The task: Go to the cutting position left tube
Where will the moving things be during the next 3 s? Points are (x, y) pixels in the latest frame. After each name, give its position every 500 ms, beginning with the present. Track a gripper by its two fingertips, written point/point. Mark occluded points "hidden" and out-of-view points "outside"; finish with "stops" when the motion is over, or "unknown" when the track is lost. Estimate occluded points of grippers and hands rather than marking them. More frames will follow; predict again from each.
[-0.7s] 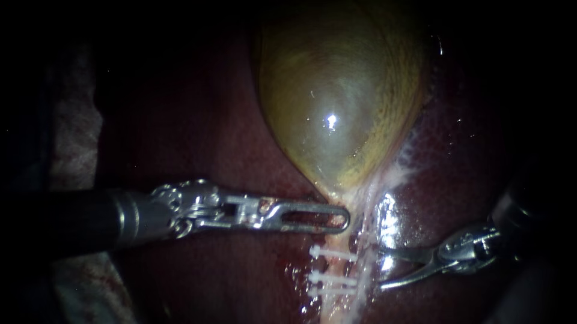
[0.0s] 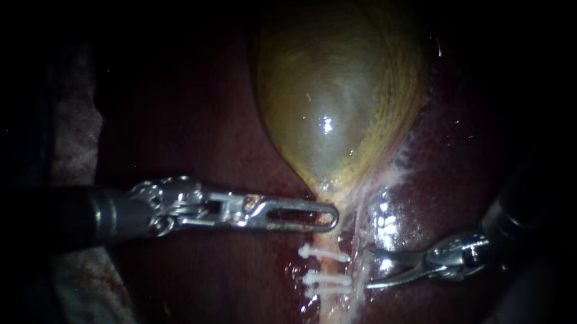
pale tube with white clips: (329, 259) (321, 261) stops
left gripper: (338, 217)/(335, 215) (329, 221)/(327, 219) stops
right gripper: (364, 249)/(366, 286) (354, 242)/(344, 273) (341, 250)/(328, 278) (331, 256)/(318, 286) (325, 262)/(310, 285) (303, 280)/(292, 289) (290, 283)/(288, 287)

